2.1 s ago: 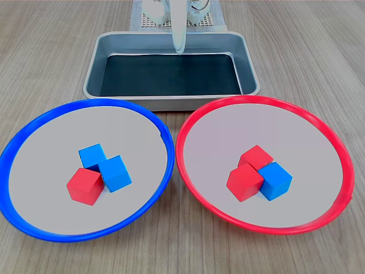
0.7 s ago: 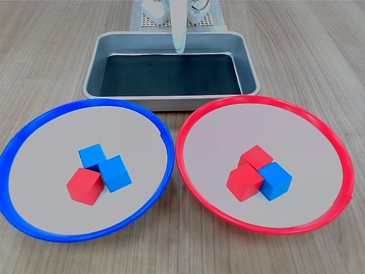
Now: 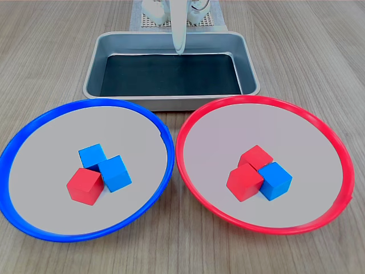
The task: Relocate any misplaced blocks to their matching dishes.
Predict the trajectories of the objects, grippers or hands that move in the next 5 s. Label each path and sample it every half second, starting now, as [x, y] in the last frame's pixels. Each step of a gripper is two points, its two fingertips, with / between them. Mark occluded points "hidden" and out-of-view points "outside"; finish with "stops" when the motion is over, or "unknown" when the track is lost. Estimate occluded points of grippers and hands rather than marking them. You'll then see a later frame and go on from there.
red cube: [86, 186] [86, 186] [86, 186] [86, 186] [86, 186] [86, 186] [86, 186] [86, 186] [86, 186] [82, 185] [74, 172]
white robot gripper: [180, 54]/[179, 50] [182, 54]/[180, 50] [165, 41]/[166, 38] [148, 29]/[152, 26] [39, 60]/[50, 62] [31, 94]/[56, 108] [28, 141]/[63, 164] [38, 174]/[86, 205] [51, 175]/[97, 201] [62, 177]/[98, 199] [63, 165]/[89, 189]

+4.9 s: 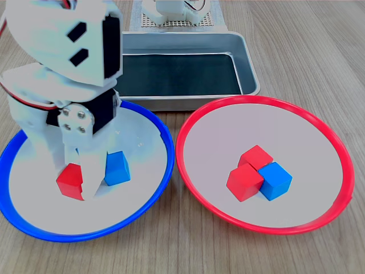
red cube: [74, 182] [78, 130] [215, 120] [230, 136] [217, 155] [221, 156] [225, 158] [229, 159] [229, 159] [229, 157] [229, 154]
red cube: [245, 182] [245, 182] [245, 182] [245, 182] [245, 182] [245, 182] [245, 182] [245, 183] [245, 183] [242, 179] [240, 174]
white robot gripper: [62, 175]/[87, 199] [66, 123]/[95, 150] [201, 127]/[232, 138] [210, 136]/[248, 150] [200, 152]/[237, 160] [221, 161]/[256, 161] [243, 171]/[276, 162] [265, 180]/[296, 163] [261, 186]/[292, 169] [256, 191]/[287, 169] [253, 192]/[284, 167]

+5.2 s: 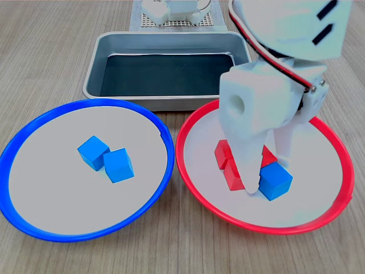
blue cube: [275, 181] [275, 181] [272, 185] [274, 185] [288, 152] [204, 109] [130, 111] [111, 138] [92, 166] [84, 177] [84, 177]
red cube: [240, 174] [237, 170] [233, 171] stops
white robot gripper: [252, 192]/[283, 167] [250, 192]/[281, 166] [253, 195]/[278, 169] [255, 194]/[280, 169] [267, 161]/[299, 139] [181, 117]/[222, 112] [108, 115]/[152, 122] [88, 136]/[131, 147] [68, 158]/[111, 171] [98, 115]/[129, 123] [160, 29]/[171, 26]

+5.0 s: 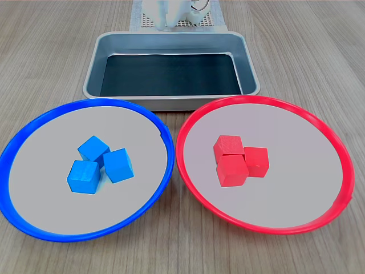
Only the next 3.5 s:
white robot gripper: [160, 29]/[171, 26] [183, 19]/[185, 11] [183, 27]/[181, 20] [181, 41]/[179, 36] [181, 46]/[179, 42] [181, 51]/[179, 47] [179, 51]/[175, 47] [179, 51]/[175, 47]

